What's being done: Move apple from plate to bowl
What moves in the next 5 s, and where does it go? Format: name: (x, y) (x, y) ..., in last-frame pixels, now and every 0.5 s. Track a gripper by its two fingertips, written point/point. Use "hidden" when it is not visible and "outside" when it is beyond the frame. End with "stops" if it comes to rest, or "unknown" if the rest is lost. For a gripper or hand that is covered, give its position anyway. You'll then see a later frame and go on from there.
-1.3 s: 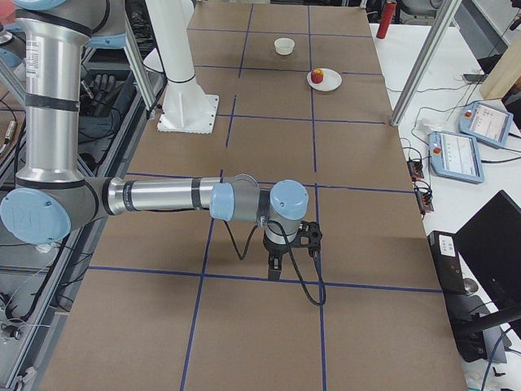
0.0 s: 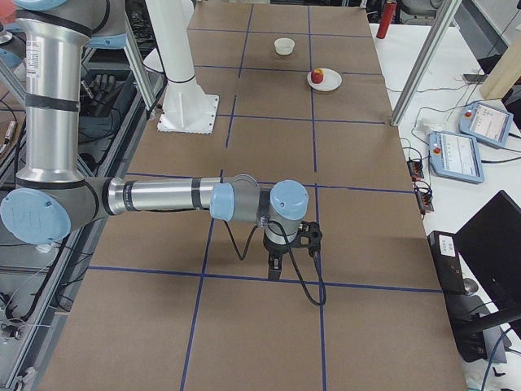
red and yellow apple: (317, 77) (317, 77) (317, 77) (317, 77) (317, 77) (317, 77) (317, 77) (317, 75) (319, 68) (315, 61) (303, 52)
right gripper: outside outside outside (306, 62)/(307, 57) (315, 71)/(315, 66) (320, 77)/(320, 72) (321, 79)/(321, 74) (322, 77)/(322, 73) (323, 71)/(323, 67) (319, 63)/(319, 59) (307, 54)/(307, 50)

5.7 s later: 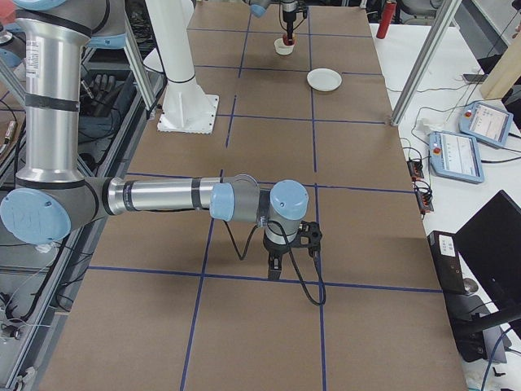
right gripper: (290, 42)/(290, 37) (288, 42)/(288, 38) (286, 42)/(286, 38) (286, 42)/(286, 36) (298, 22)/(298, 17) outside outside outside outside outside outside

